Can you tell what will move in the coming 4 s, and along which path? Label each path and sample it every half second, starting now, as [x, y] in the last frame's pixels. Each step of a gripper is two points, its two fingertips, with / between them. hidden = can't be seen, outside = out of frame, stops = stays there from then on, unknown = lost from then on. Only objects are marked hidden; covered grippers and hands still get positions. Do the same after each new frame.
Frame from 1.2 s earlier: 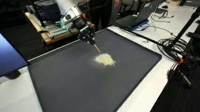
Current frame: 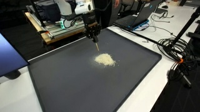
thin wooden stick: [97, 45] [104, 39] [108, 41] [108, 46] [108, 50] [109, 49] [112, 49] [113, 48] [111, 43]
gripper: [95, 43]/[96, 42] [103, 36]/[104, 35] [108, 36]/[109, 36] [109, 44]/[110, 43] [108, 47]/[109, 46] [110, 46]/[111, 46] [114, 45]/[115, 45] [115, 45]/[116, 45] [114, 40]/[114, 40]

